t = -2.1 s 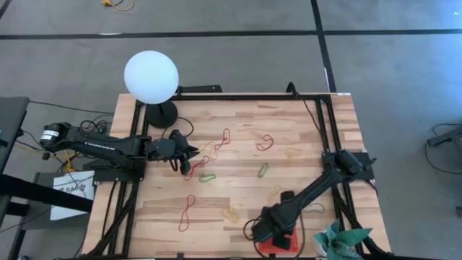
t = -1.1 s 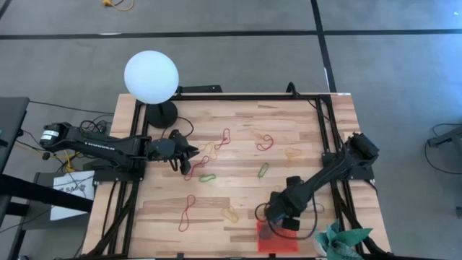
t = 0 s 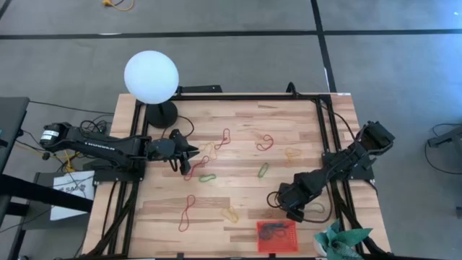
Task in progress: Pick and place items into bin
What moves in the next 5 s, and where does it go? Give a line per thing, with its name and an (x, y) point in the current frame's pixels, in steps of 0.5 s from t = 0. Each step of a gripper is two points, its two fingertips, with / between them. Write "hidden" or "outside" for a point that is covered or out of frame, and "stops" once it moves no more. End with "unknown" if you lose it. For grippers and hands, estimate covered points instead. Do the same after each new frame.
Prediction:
gray rubber band: (311, 208) hidden hidden hidden hidden hidden (273, 236) stops
robot's left gripper: (199, 149)/(200, 152) (199, 149)/(200, 152) (199, 149)/(200, 152) (199, 149)/(200, 152) (199, 149)/(200, 152) (199, 149)/(200, 152) (200, 158)/(200, 161) (202, 154)/(203, 156) (212, 157)/(213, 160) (218, 158)/(218, 161) (214, 156)/(215, 158)
robot's right gripper: (295, 203)/(295, 202) (283, 204)/(283, 204) (273, 215)/(273, 215) (276, 252)/(276, 252) (274, 239)/(274, 239) (270, 232)/(270, 229) (270, 229)/(269, 225) (286, 177)/(286, 174) (277, 182)/(276, 178) (272, 168)/(272, 165) (272, 168)/(272, 165)

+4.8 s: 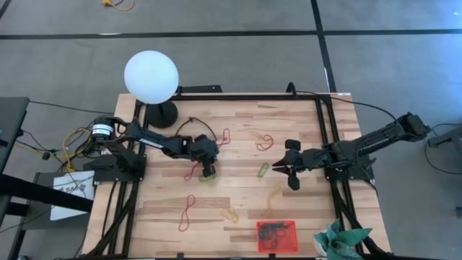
yellow rubber band: hidden hidden hidden hidden hidden hidden (237, 216) (250, 224) (262, 232) (269, 236) (269, 236)
robot's left gripper: (216, 157)/(217, 159) (214, 155)/(215, 157) (214, 156)/(215, 158) (214, 157)/(215, 159) (216, 165)/(216, 165) (239, 198)/(239, 198) (248, 219)/(248, 219) (271, 238)/(271, 238) (272, 236)/(272, 236) (274, 222)/(271, 227) (262, 184)/(260, 188)

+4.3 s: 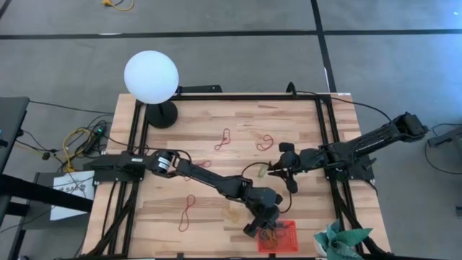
yellow rubber band: hidden hidden hidden (292, 155) (292, 155) hidden hidden hidden hidden (277, 233) (278, 236)
robot's left gripper: (275, 227)/(273, 230) (269, 204)/(266, 208) (247, 153)/(246, 157) (228, 139)/(228, 143) (224, 143)/(225, 146) (227, 141)/(228, 144) (227, 141)/(227, 144) (227, 142)/(228, 145) (228, 147)/(228, 150) (229, 152)/(229, 155) (227, 153)/(227, 156)
robot's right gripper: (268, 173)/(268, 170) (266, 172)/(266, 169) (274, 164)/(274, 161) (284, 150)/(285, 148) (290, 154)/(291, 152) (289, 156)/(291, 153) (290, 156)/(292, 153) (279, 157)/(279, 157) (284, 208)/(284, 208) (280, 232)/(280, 232) (282, 240)/(282, 240)

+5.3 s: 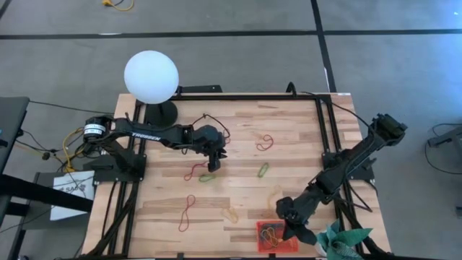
yellow rubber band: (230, 214) (230, 214) (230, 214) (230, 214) (230, 214) hidden (251, 214) (273, 231) (276, 233) (273, 233) (271, 233)
robot's left gripper: (226, 153)/(227, 157) (226, 153)/(226, 157) (224, 179)/(222, 183) (228, 203)/(226, 206) (238, 208)/(236, 213) (235, 215)/(235, 216) (255, 212)/(255, 212) (275, 226)/(275, 226) (278, 228)/(276, 230) (275, 218)/(273, 224) (234, 173)/(234, 178)
robot's right gripper: (283, 239)/(283, 239) (276, 224)/(276, 221) (272, 218)/(270, 212) (266, 204)/(264, 198) (269, 204)/(268, 199) (272, 208)/(271, 203) (293, 217)/(292, 212) (291, 210)/(290, 205) (296, 210)/(296, 205) (291, 202)/(292, 197) (283, 189)/(284, 184)

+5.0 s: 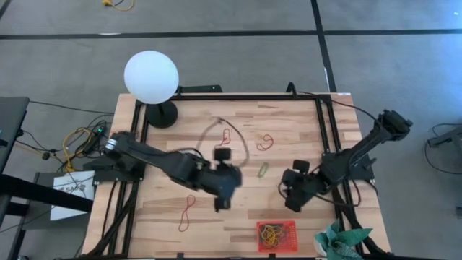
yellow rubber band: (274, 196) (274, 196) (274, 196) (273, 196) (273, 196) hidden (273, 235) stops
robot's left gripper: (237, 175)/(237, 180) (205, 156)/(206, 162) (202, 151)/(203, 156) (202, 147)/(204, 153) (202, 148)/(203, 153) (202, 148)/(203, 153) (202, 149)/(203, 154) (201, 150)/(203, 155) (201, 150)/(203, 155) (188, 138)/(190, 144) (176, 146)/(179, 150)
robot's right gripper: (283, 190)/(284, 185) (280, 192)/(280, 187) (280, 193)/(279, 188) (275, 189)/(274, 184) (273, 192)/(273, 191) (282, 215)/(282, 215) (283, 233)/(283, 233) (278, 233)/(277, 230) (278, 233)/(276, 229) (272, 197)/(271, 192) (262, 165)/(262, 160)

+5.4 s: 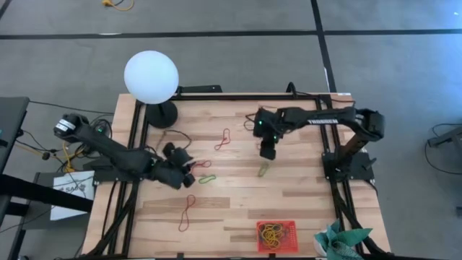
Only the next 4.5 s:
red rubber band: (265, 143) hidden hidden hidden hidden (284, 214) (287, 233) (290, 242) (284, 241) hidden
robot's left gripper: (194, 158)/(196, 162) (207, 145)/(209, 148) (216, 146)/(219, 149) (217, 147)/(219, 149) (217, 147)/(220, 150) (217, 145)/(219, 148) (216, 142)/(219, 144) (218, 142)/(220, 145) stops
robot's right gripper: (261, 150)/(261, 146) (259, 149)/(259, 145) (260, 147)/(261, 143) (261, 145)/(261, 144) (269, 153)/(269, 153) (282, 204)/(282, 204) (286, 231)/(286, 231) (292, 243)/(292, 243) (286, 242)/(286, 242) (280, 237)/(280, 237)

